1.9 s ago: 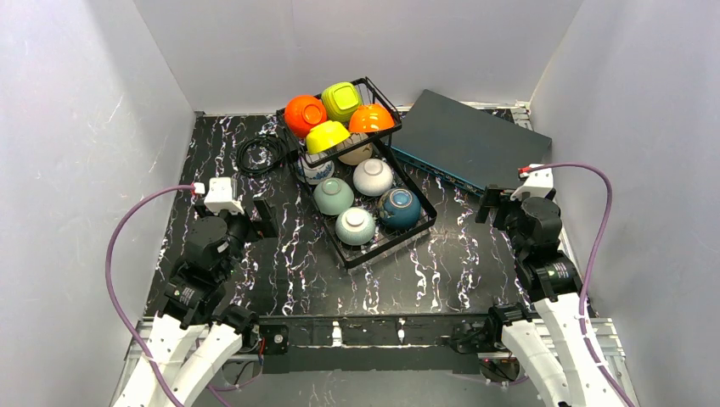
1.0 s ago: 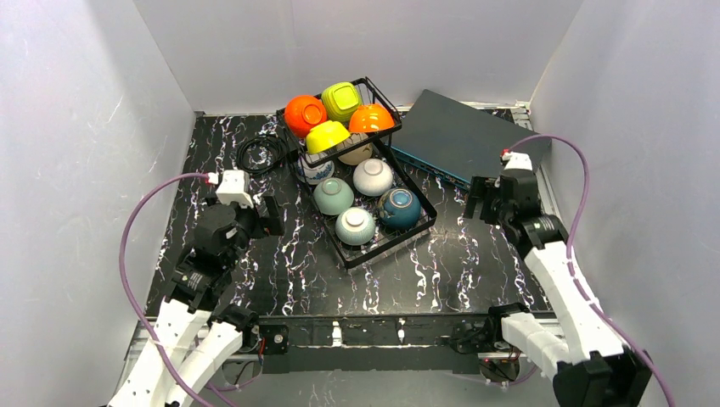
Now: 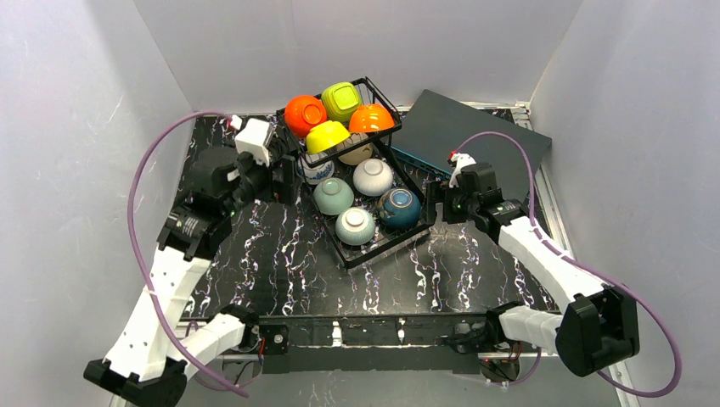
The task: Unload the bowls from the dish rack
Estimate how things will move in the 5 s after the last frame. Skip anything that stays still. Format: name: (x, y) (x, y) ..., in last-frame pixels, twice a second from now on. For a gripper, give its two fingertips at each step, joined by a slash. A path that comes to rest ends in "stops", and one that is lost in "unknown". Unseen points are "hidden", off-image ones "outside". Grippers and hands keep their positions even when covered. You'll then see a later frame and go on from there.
robot's left gripper: (265, 166)/(300, 178) (293, 120)/(323, 141) (321, 119)/(343, 143) (324, 121)/(343, 145) (324, 126)/(341, 149) (325, 128)/(339, 148) (324, 128)/(339, 149) (329, 128)/(339, 146) (330, 129)/(340, 147) (327, 124)/(338, 142) (318, 112)/(332, 130)

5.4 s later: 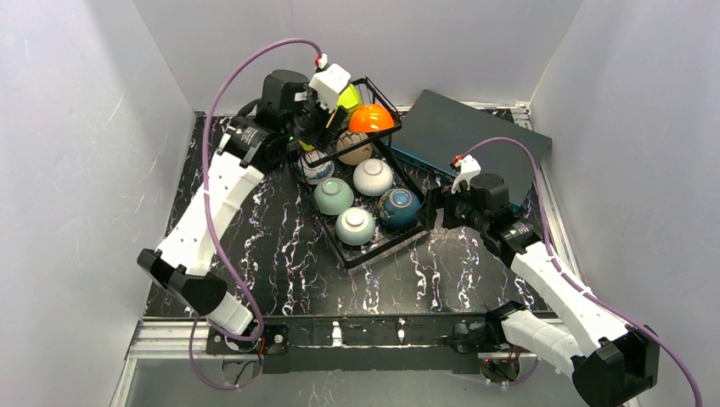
yellow bowl: (318, 128) (316, 137) (328, 175) (343, 197) (350, 206) (354, 210) (367, 218) (393, 223) (449, 204) (478, 207) (475, 217)
robot's left gripper: (313, 115)/(331, 130) (302, 127)/(324, 133) (311, 165)/(329, 165) (330, 197)/(341, 192) (336, 201)/(343, 196) (336, 206)/(343, 201) (325, 215)/(343, 211) (288, 210)/(318, 214) (267, 204)/(301, 214) stops
robot's right gripper: (415, 213)/(443, 206) (403, 205)/(428, 200) (386, 196)/(408, 192) (362, 201)/(380, 198) (359, 205)/(368, 204) (363, 206)/(363, 206) (374, 217)/(374, 217) (410, 217)/(410, 217) (471, 204)/(472, 204) (495, 218)/(496, 218) (492, 229)/(493, 229)

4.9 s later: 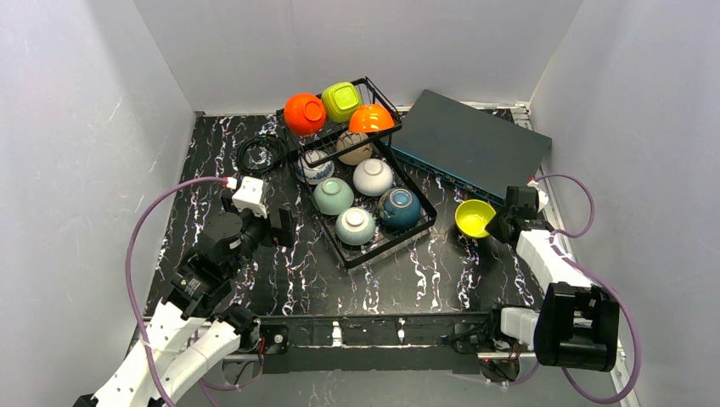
robot's left gripper: (262, 205)/(296, 215) (263, 206)/(298, 216) (270, 207)/(304, 218) (281, 199)/(313, 213) (279, 188)/(312, 203) (276, 183)/(310, 196) (271, 192)/(305, 205) (270, 197)/(304, 208) (264, 197)/(299, 208) stops
robot's right gripper: (492, 229)/(493, 229) (490, 224)/(492, 226) (483, 215)/(506, 233) (486, 198)/(514, 215) (463, 179)/(494, 187) (424, 177)/(453, 168) (398, 157)/(418, 130) (383, 146)/(395, 122) (370, 141)/(378, 121) (371, 134)/(377, 118) (372, 129)/(378, 116)

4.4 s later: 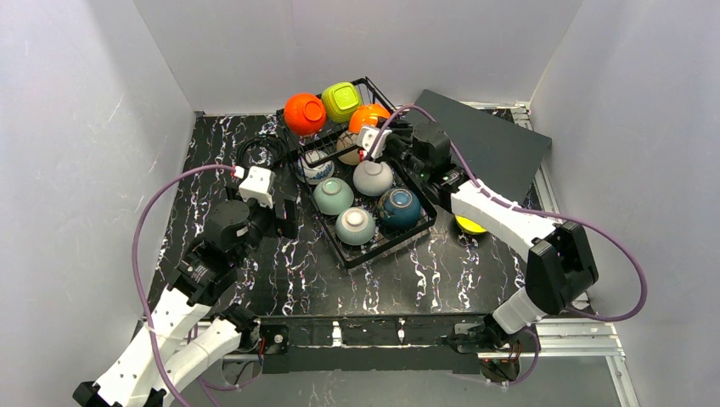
orange bowl with white inside: (371, 120) (371, 119) (370, 118) (370, 118) (370, 116) (368, 115) (363, 115) (360, 114) (375, 106) (403, 119) (433, 150)
robot's right gripper: (371, 134)/(377, 117) (373, 131)/(379, 116) (373, 123)/(379, 110) (374, 119)/(378, 109) (376, 113)/(378, 108) (375, 109)/(376, 105) (369, 104)/(370, 102) (365, 105)/(366, 102) (390, 91)/(392, 89) (430, 105)/(433, 103) (456, 142)/(459, 141)

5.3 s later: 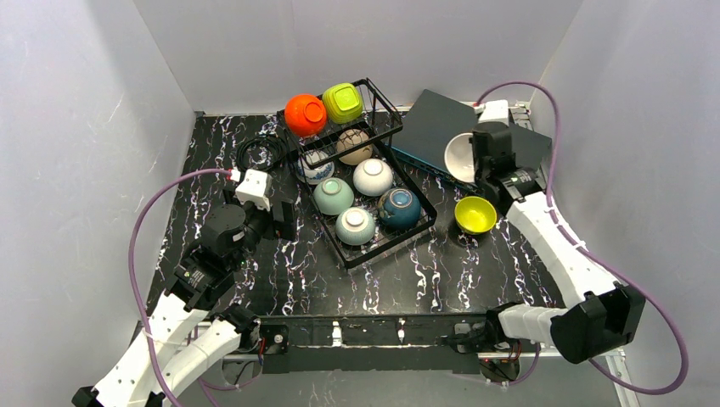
orange bowl with white inside: (467, 157) (484, 174) (486, 190) (476, 205) (475, 208) stops
robot's left gripper: (262, 198)/(297, 208) (265, 199)/(300, 210) (266, 199)/(301, 211) (267, 200)/(302, 211) (267, 200)/(302, 211) (267, 200)/(302, 211) (268, 200)/(302, 211) (268, 200)/(303, 211) (268, 200)/(303, 211) (271, 199)/(305, 210) (276, 178)/(311, 187)
robot's right gripper: (490, 156)/(494, 156) (507, 179)/(510, 180) (500, 204)/(503, 205) (492, 214)/(494, 216) (491, 220)/(493, 221) (490, 218)/(494, 221) (491, 219)/(500, 223) (498, 219)/(500, 219) (498, 221)/(498, 221) (494, 213)/(507, 220) (490, 193)/(518, 207)

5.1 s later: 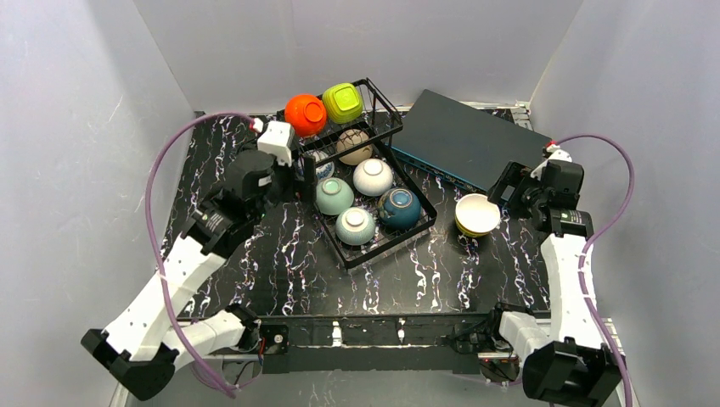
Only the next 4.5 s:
robot's left gripper: (279, 168)/(315, 177) (277, 126)/(314, 130) (277, 102)/(310, 102) (281, 101)/(309, 98) (288, 106)/(314, 103) (290, 105)/(315, 105) (290, 106)/(313, 109) (295, 104)/(312, 106) (298, 107)/(314, 110) (307, 107)/(323, 114)

